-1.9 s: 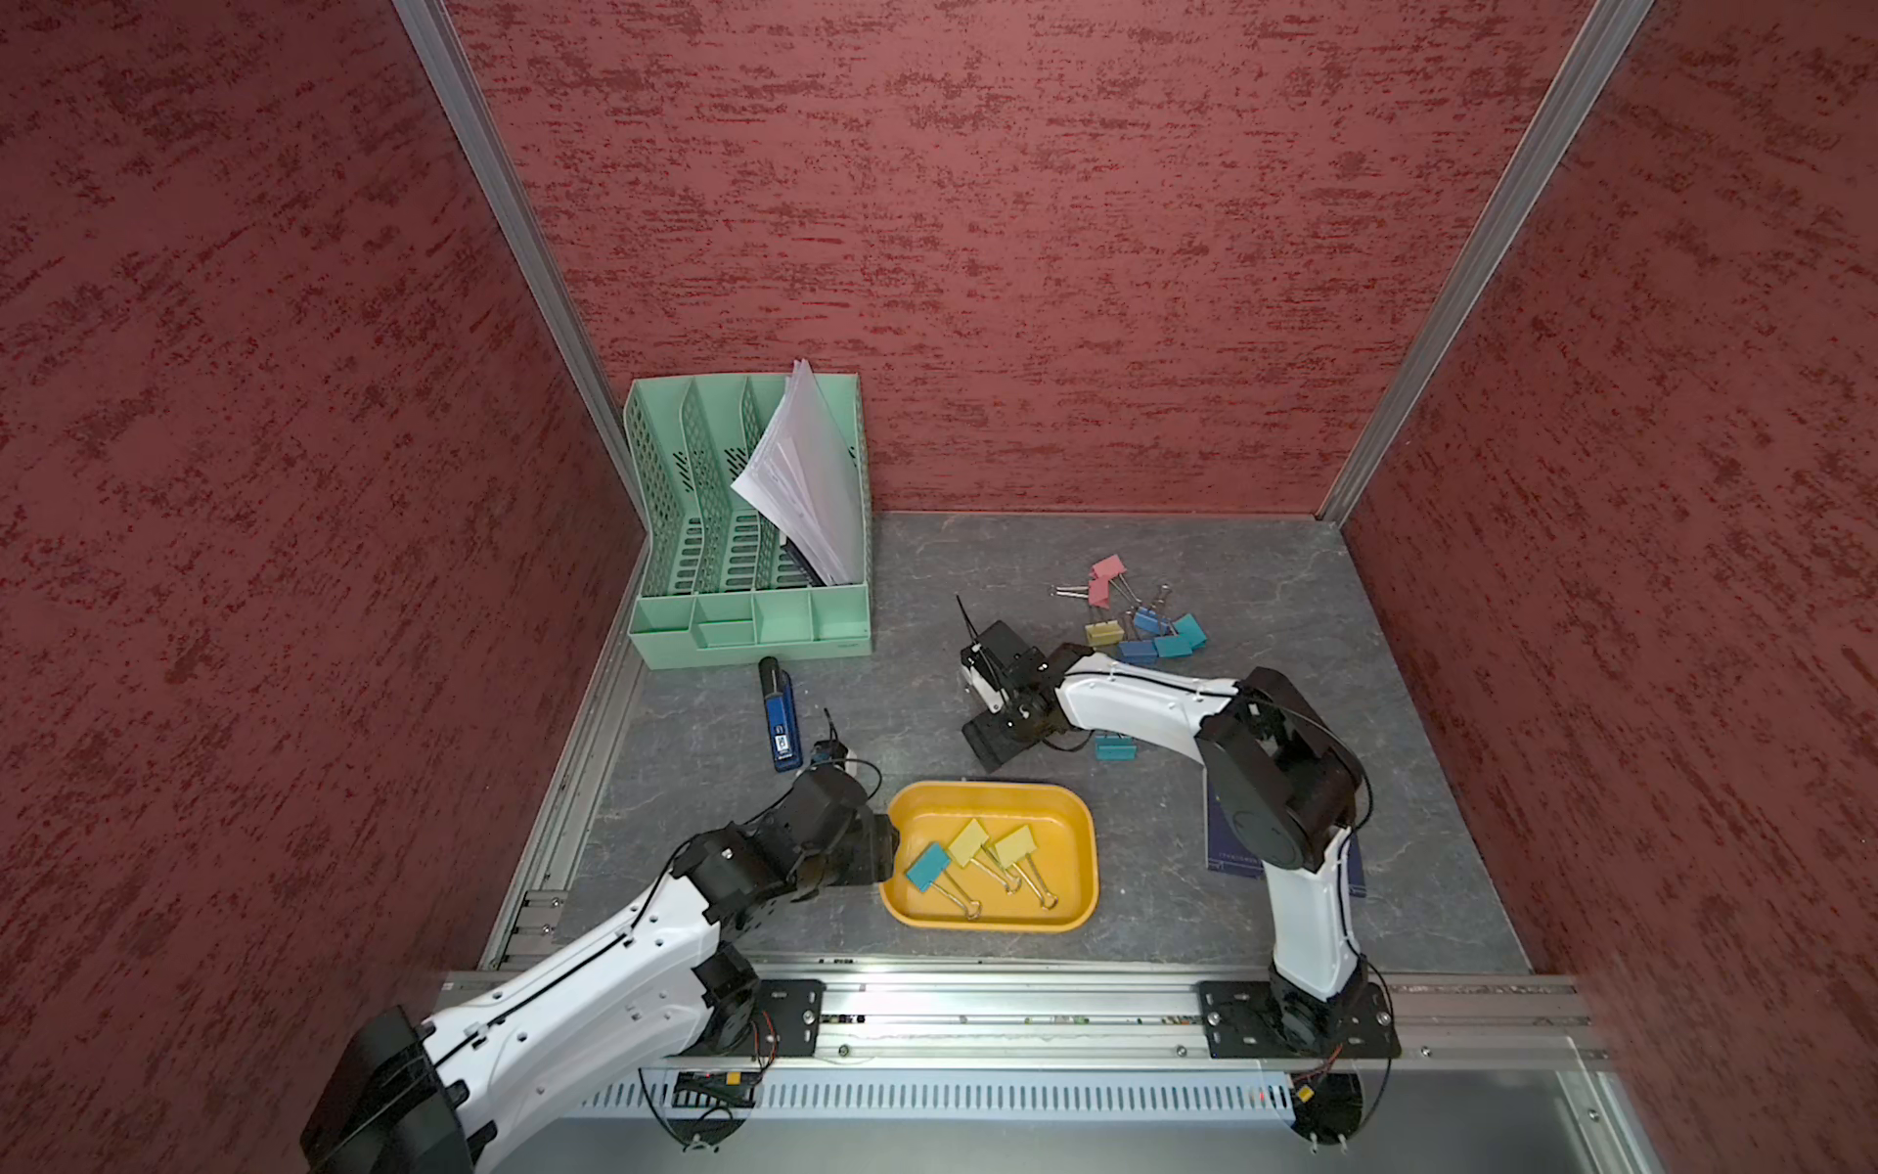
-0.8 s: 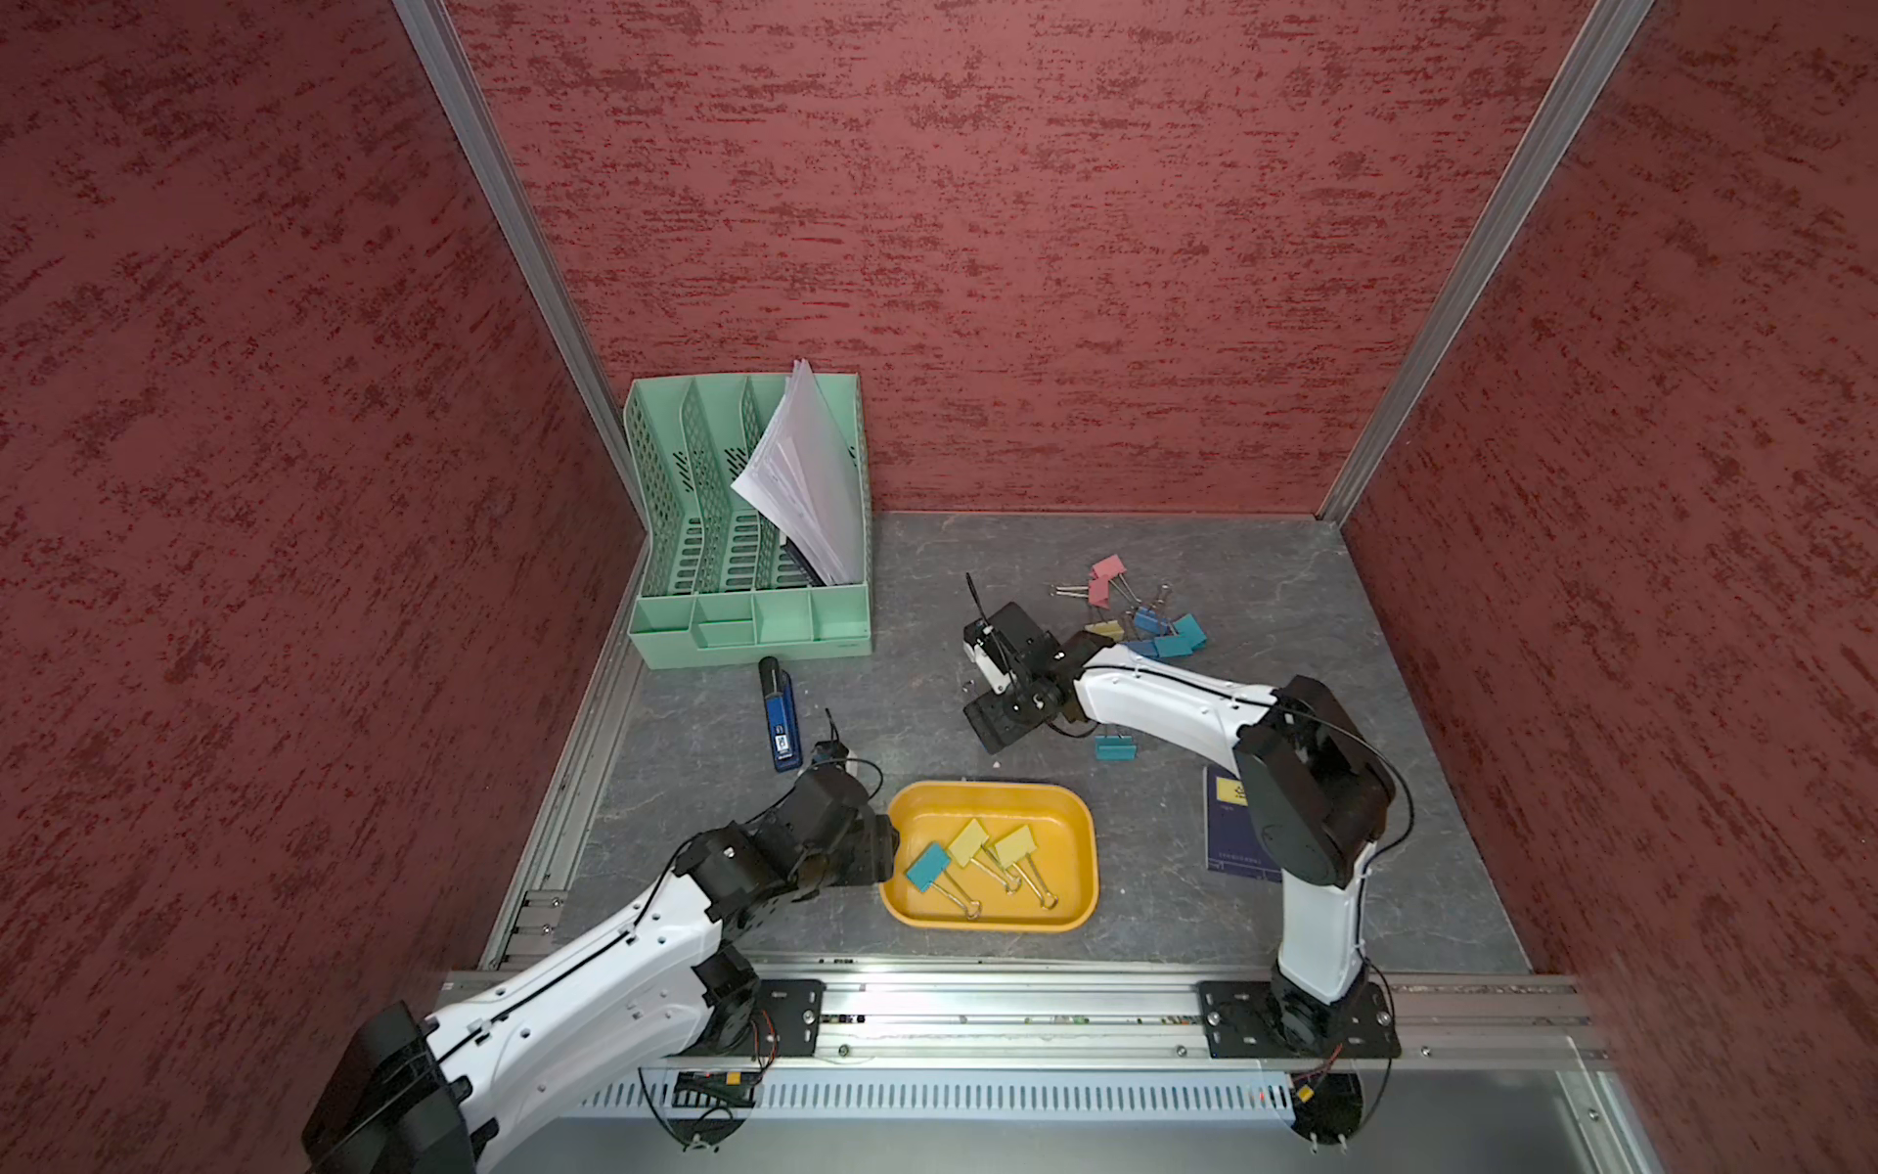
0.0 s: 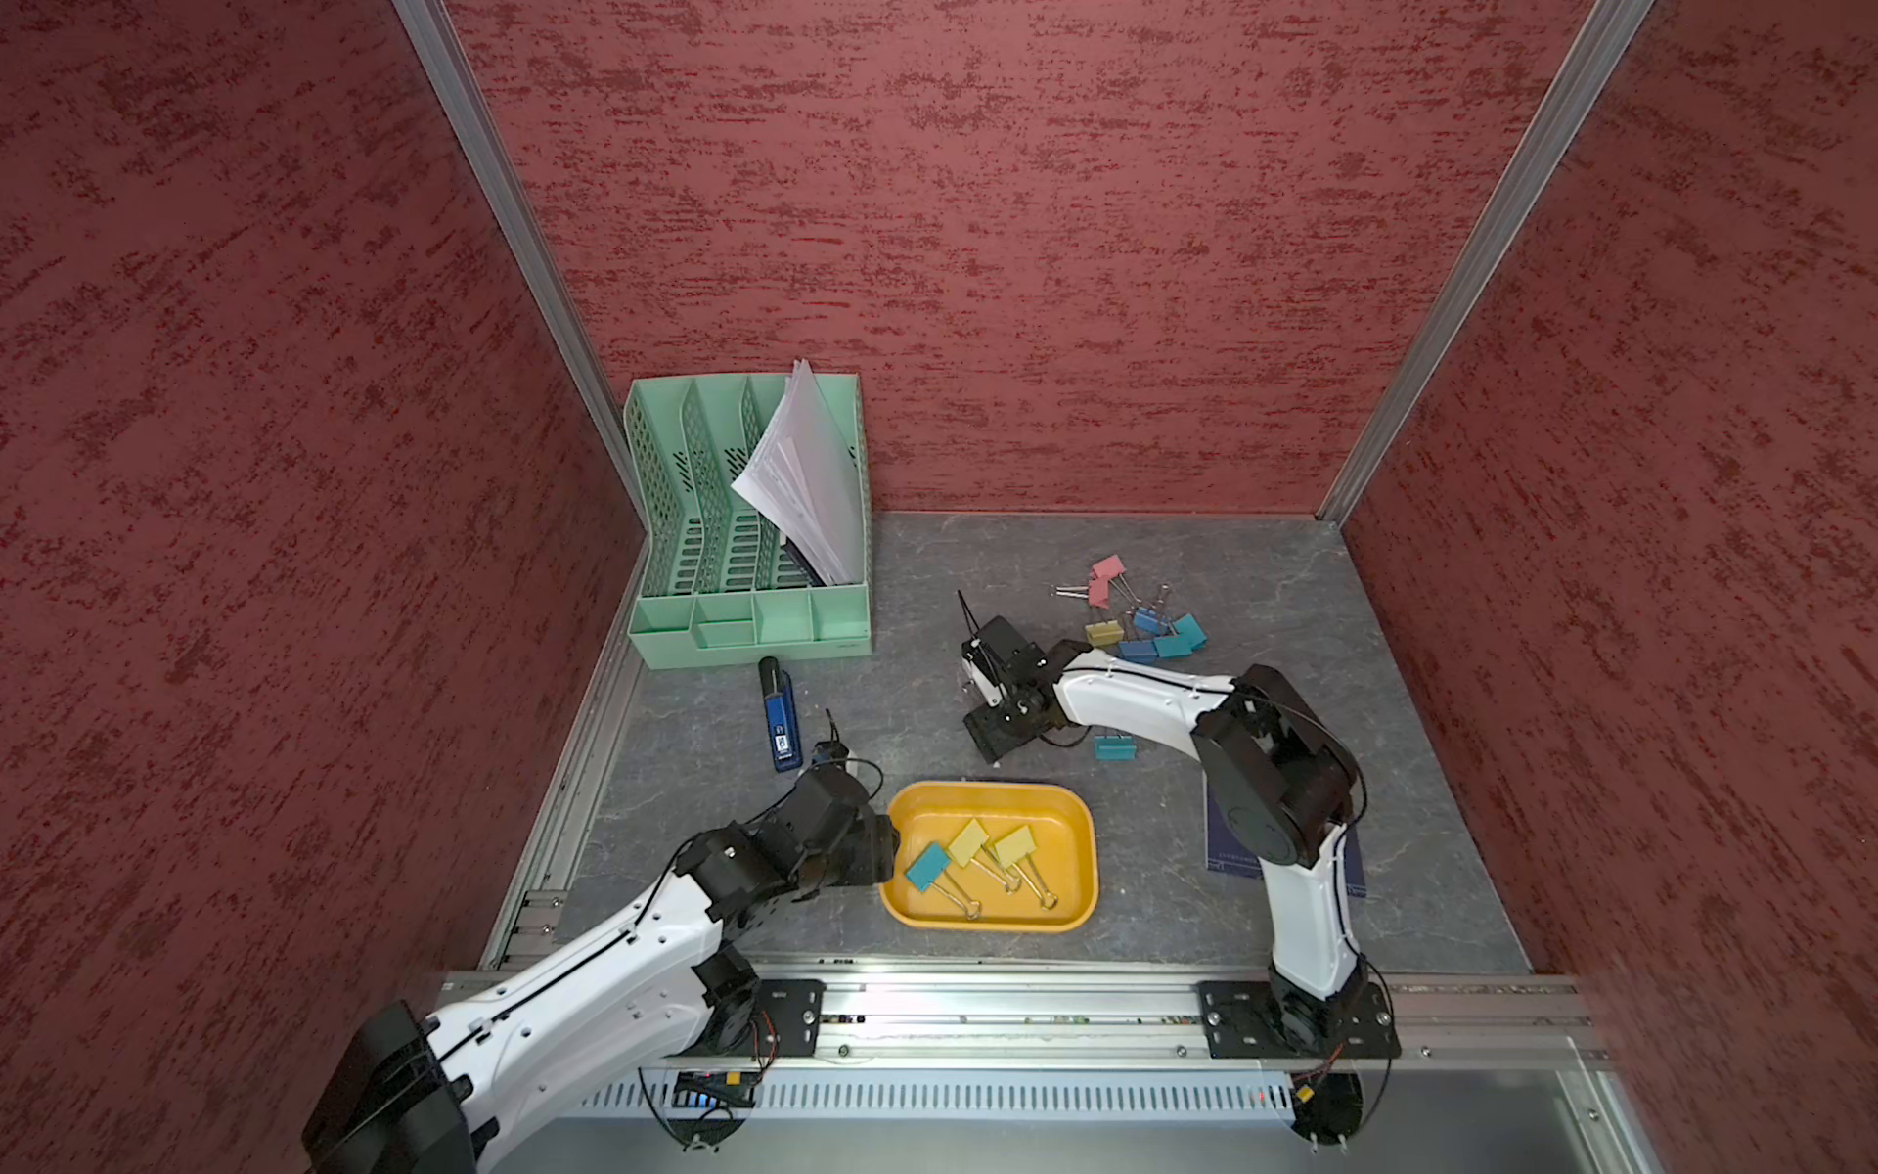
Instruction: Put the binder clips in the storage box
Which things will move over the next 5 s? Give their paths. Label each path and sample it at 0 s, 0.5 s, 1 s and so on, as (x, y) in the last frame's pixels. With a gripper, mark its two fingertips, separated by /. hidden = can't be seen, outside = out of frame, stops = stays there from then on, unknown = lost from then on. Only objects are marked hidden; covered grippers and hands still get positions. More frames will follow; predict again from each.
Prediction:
robot's right gripper: (981, 744)/(1021, 722) (991, 730)/(1022, 714) (997, 704)/(1029, 682) (1043, 852)/(1068, 819) (1042, 886)/(1068, 853) (1045, 883)/(1095, 831) (1113, 731)/(1186, 724) (1084, 739)/(1151, 737) (1087, 755)/(1139, 752) (1101, 754)/(1137, 752) (1063, 757)/(1102, 752)

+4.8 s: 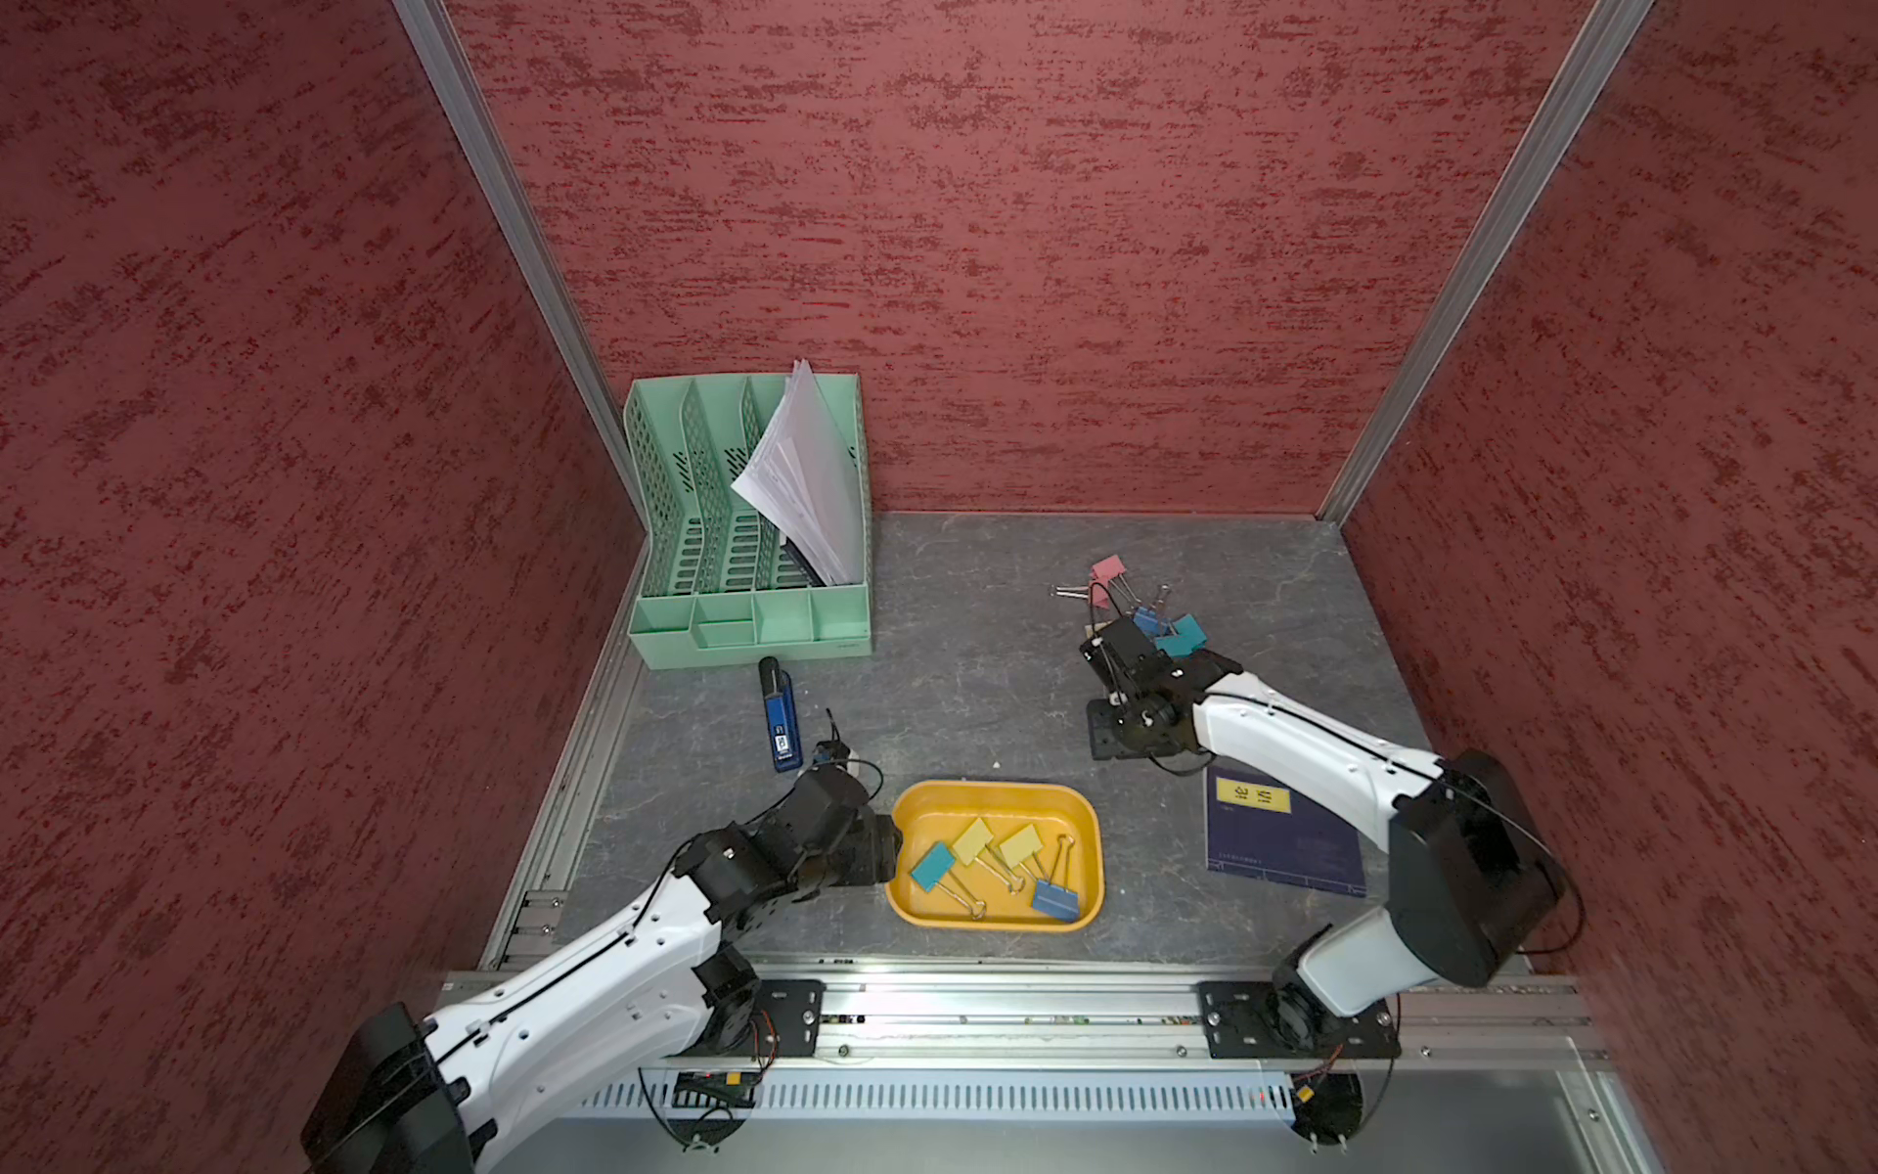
robot's right gripper: (1094, 741)/(1132, 739) (1033, 833)/(1074, 825) (1038, 881)/(1081, 877) (1028, 889)/(1092, 883) (1064, 753)/(1135, 752) (1105, 700)/(1163, 675) (1099, 700)/(1148, 672) (1104, 704)/(1152, 676) (1106, 700)/(1151, 674) (1115, 696)/(1147, 680) (1125, 669)/(1165, 665)

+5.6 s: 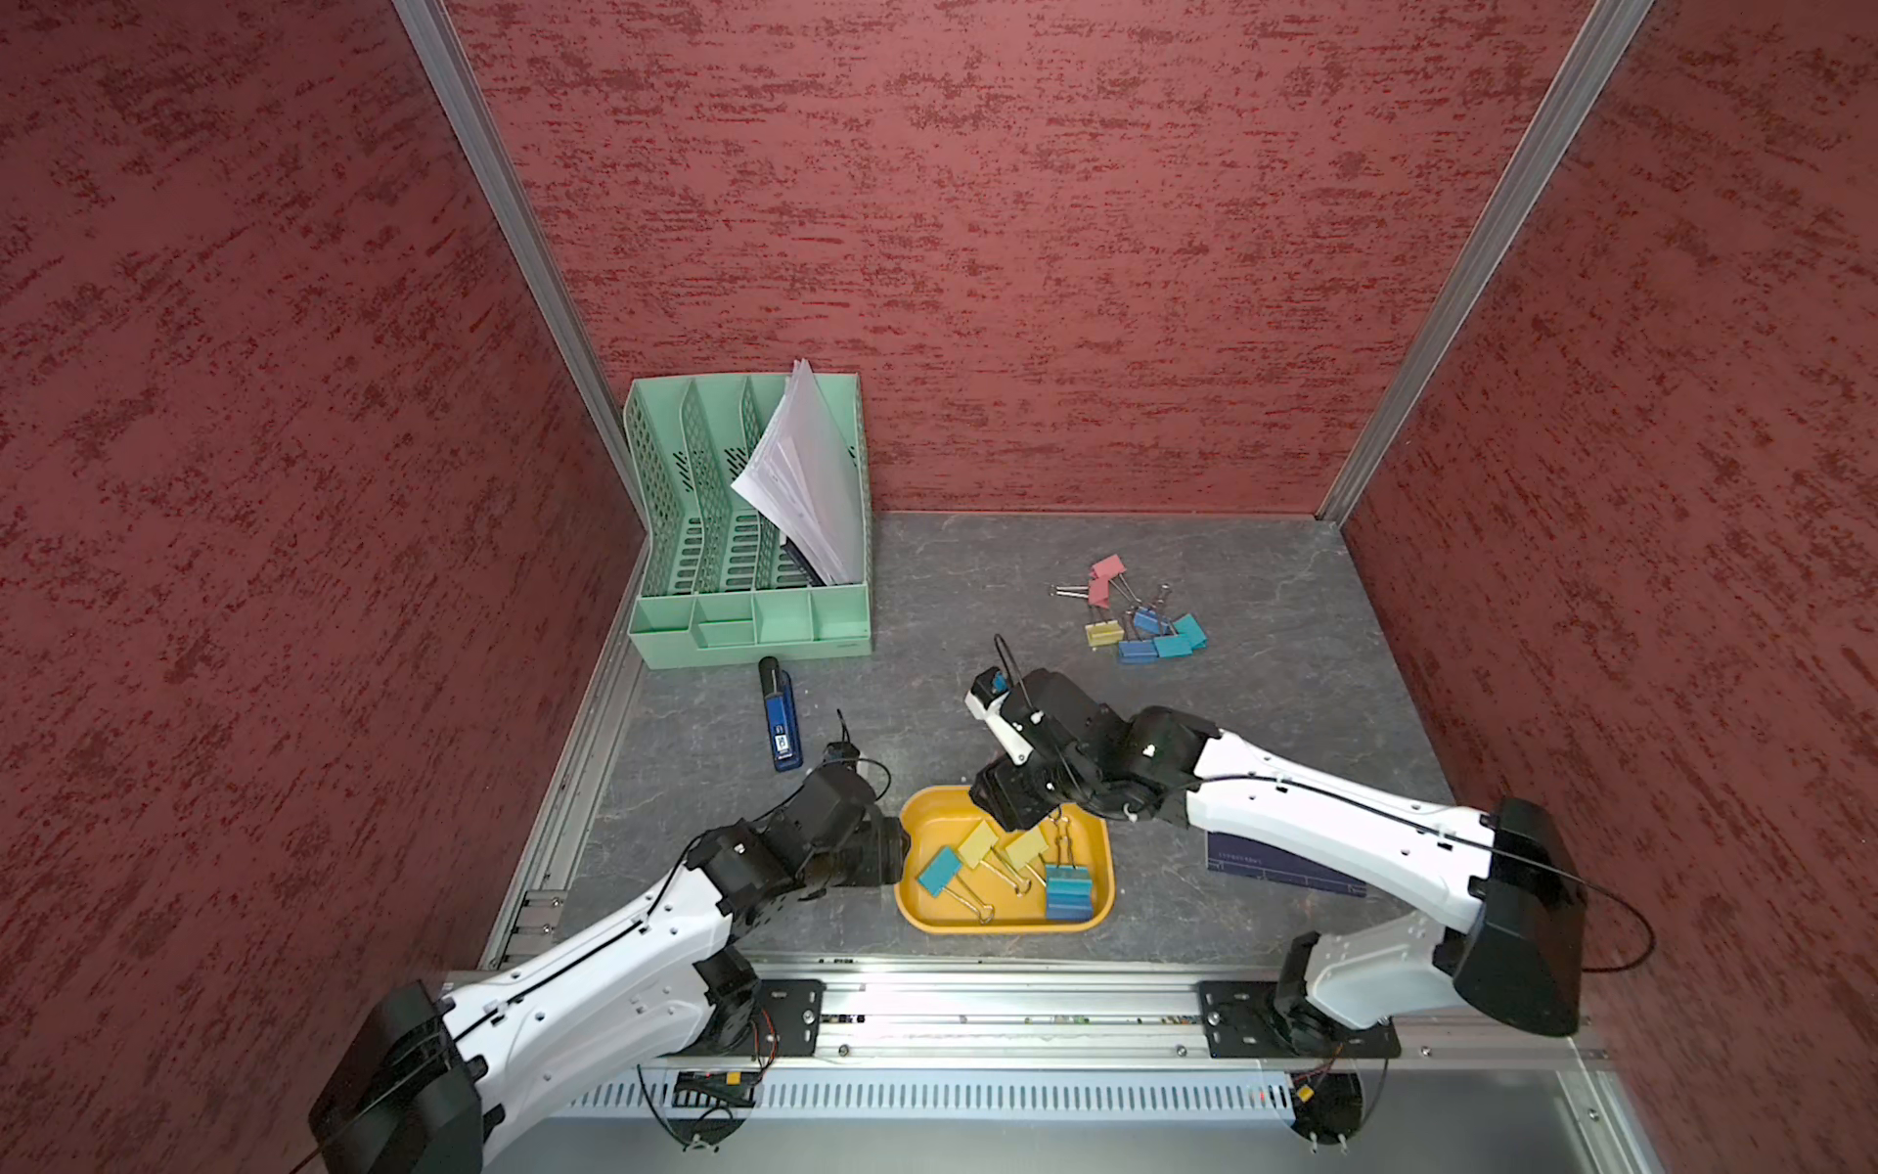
robot's right gripper: (974, 797)/(1011, 770) (930, 847)/(966, 819) (919, 862)/(954, 832) (907, 863)/(952, 821) (947, 769)/(1004, 733) (1104, 663)/(1168, 668) (1099, 651)/(1160, 653) (1101, 650)/(1160, 653) (1108, 652)/(1164, 657) (1115, 650)/(1153, 654) (1116, 663)/(1150, 665)

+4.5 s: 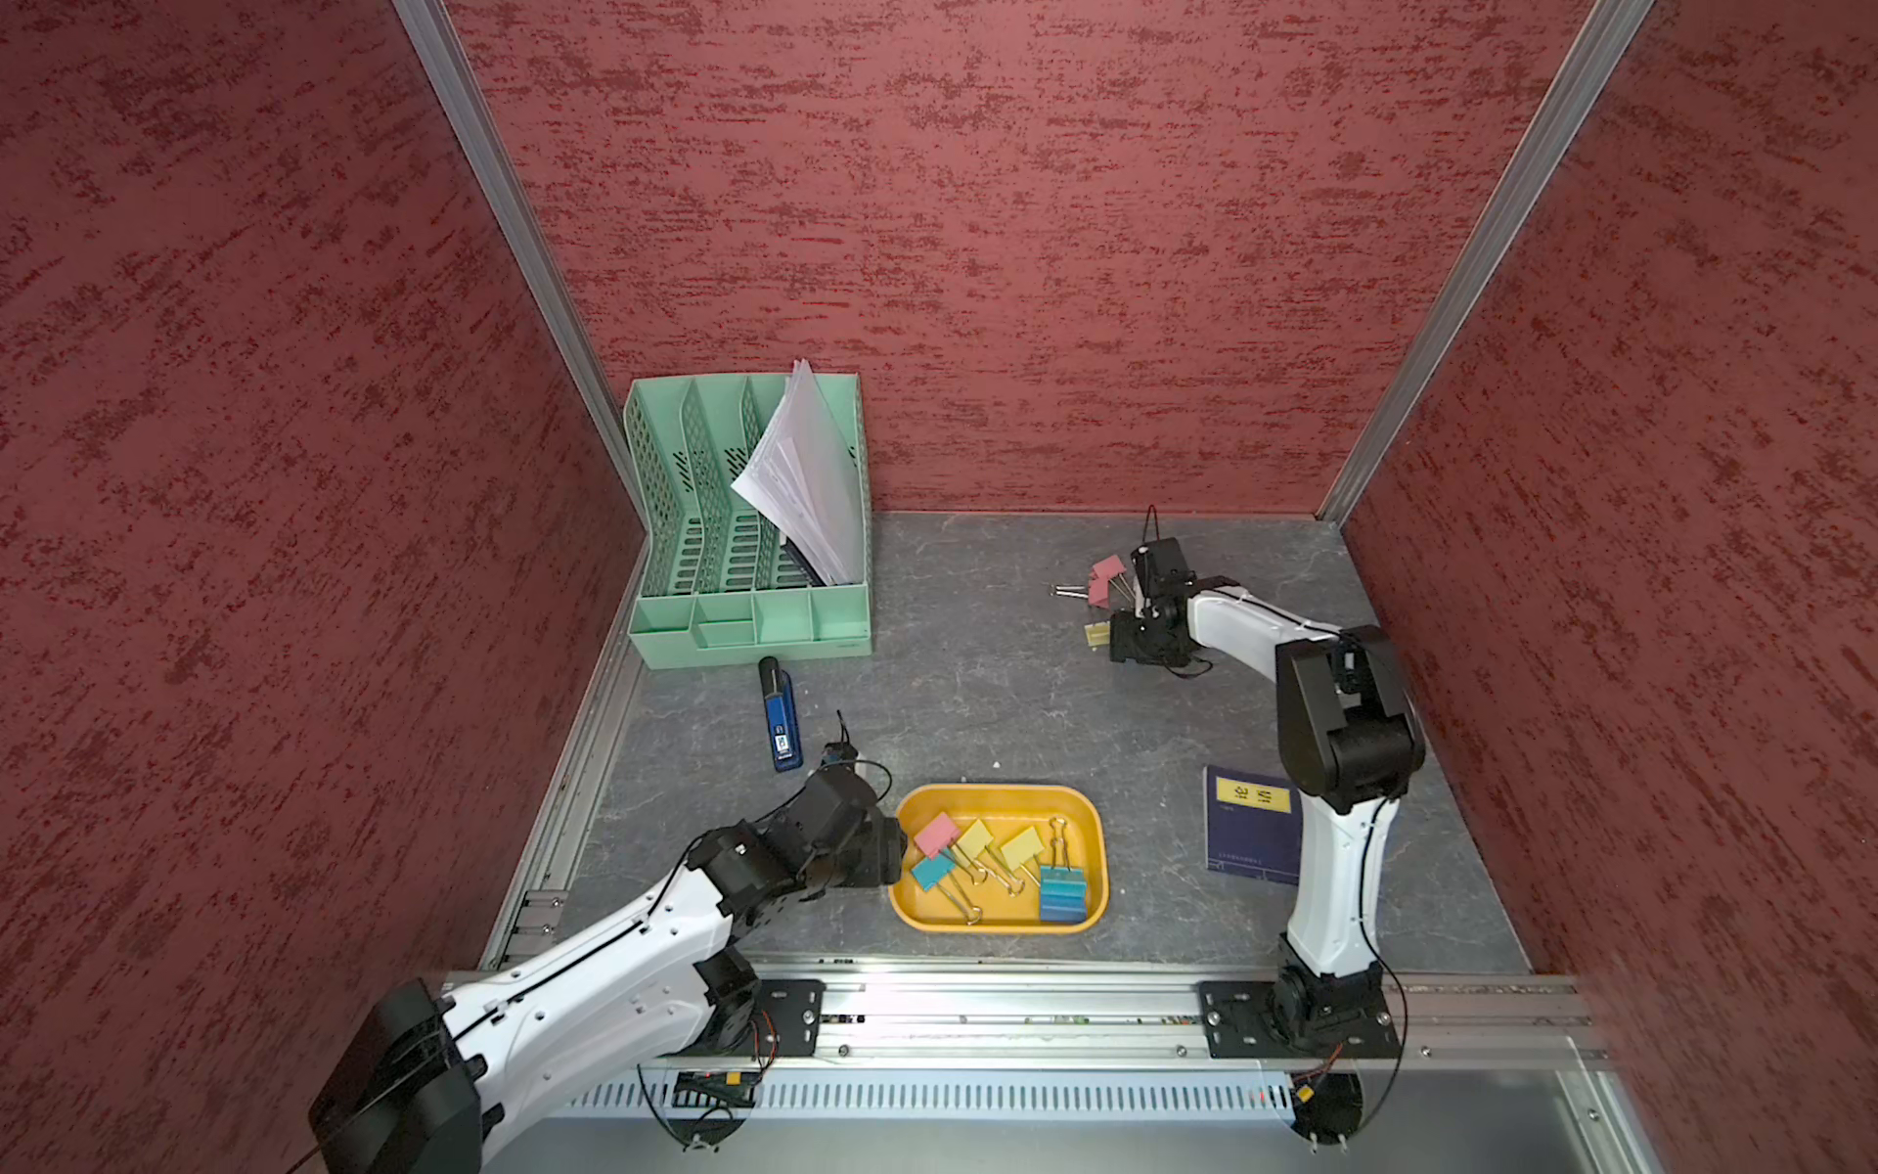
robot's right gripper: (1115, 650)/(1153, 654) (1116, 663)/(1150, 665) (1051, 780)/(1084, 761) (1056, 836)/(1081, 801) (1056, 854)/(1078, 817) (1052, 862)/(1083, 804) (1078, 725)/(1136, 673) (1178, 643)/(1248, 641) (1154, 641)/(1216, 635) stops

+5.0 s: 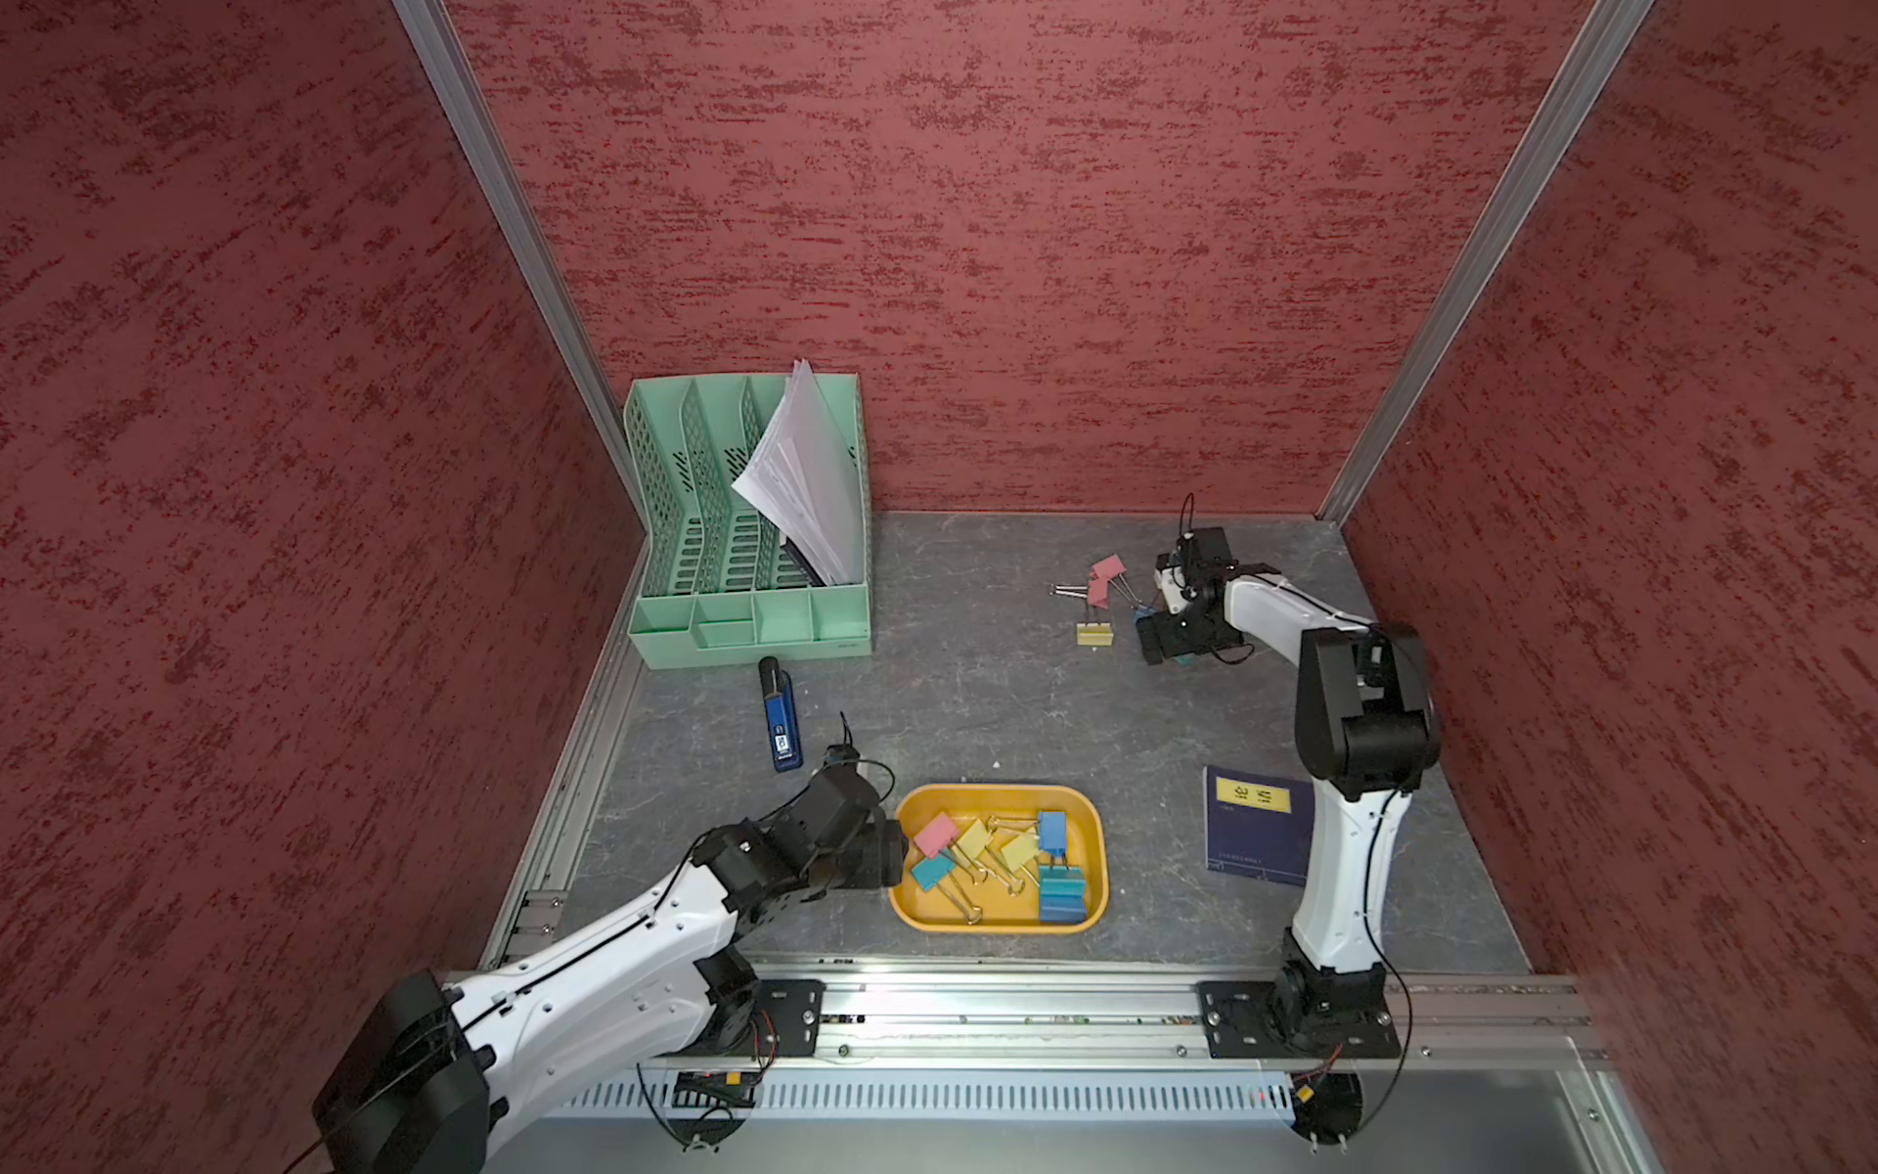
robot's right gripper: (1147, 652)/(1204, 640) (1148, 666)/(1197, 657) (1155, 665)/(1192, 660) (1160, 661)/(1191, 658) (1108, 675)/(1141, 667) (1074, 818)/(1104, 795) (1043, 857)/(1070, 826) (1039, 894)/(1066, 858) (1020, 866)/(1065, 807) (1140, 651)/(1211, 648) (1175, 598)/(1197, 604)

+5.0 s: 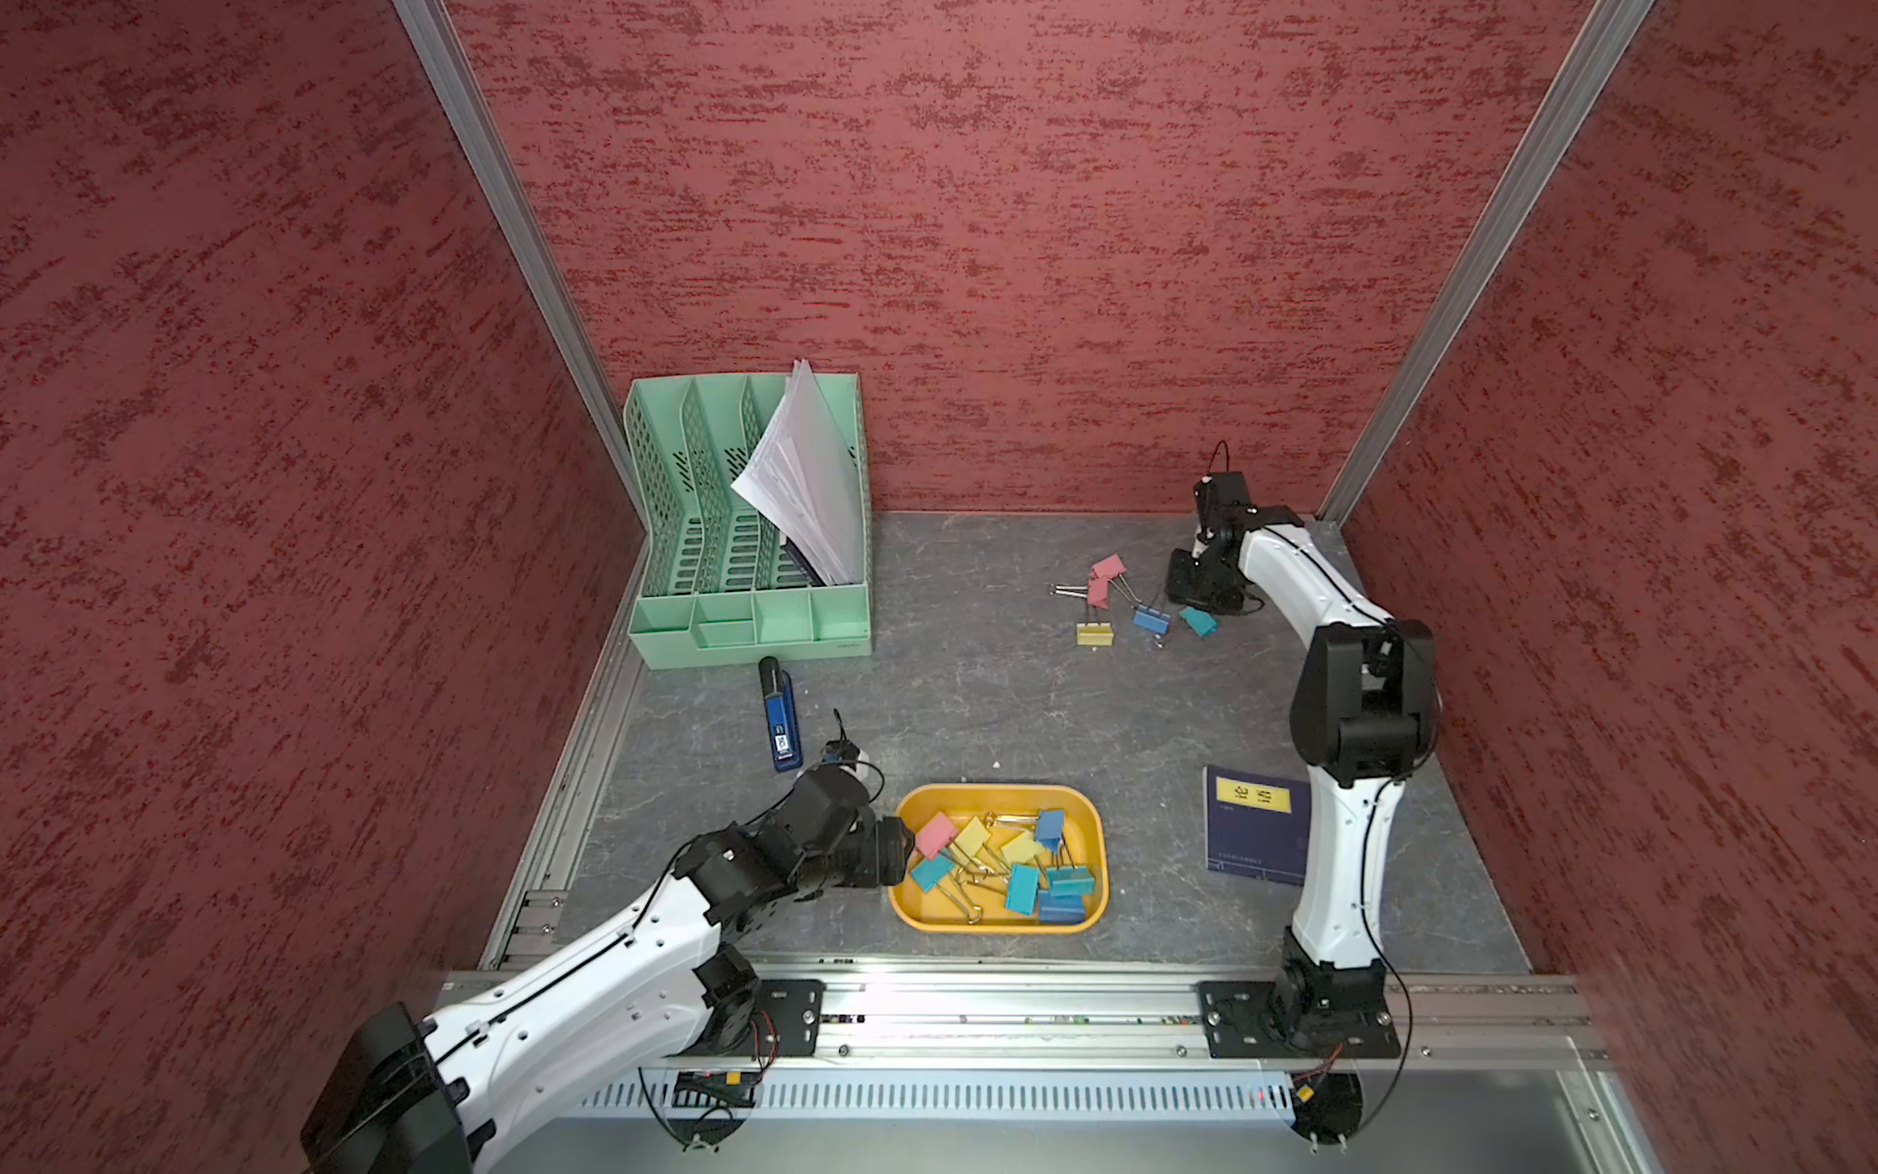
blue binder clip: (1150, 622) (1150, 622) (1150, 622) (1164, 668) (1171, 693) (1171, 693) (1171, 693) (1171, 693) hidden (1171, 693) (1171, 693)
robot's right gripper: (1175, 598)/(1197, 604) (1167, 586)/(1179, 590) (1166, 597)/(1177, 601) (1183, 667)/(1197, 672) (1187, 623)/(1236, 640) (1199, 630)/(1250, 645) (1207, 635)/(1245, 647) (1197, 608)/(1231, 617) (1005, 732)/(1035, 717) (966, 817)/(993, 794) (996, 761)/(1029, 744)

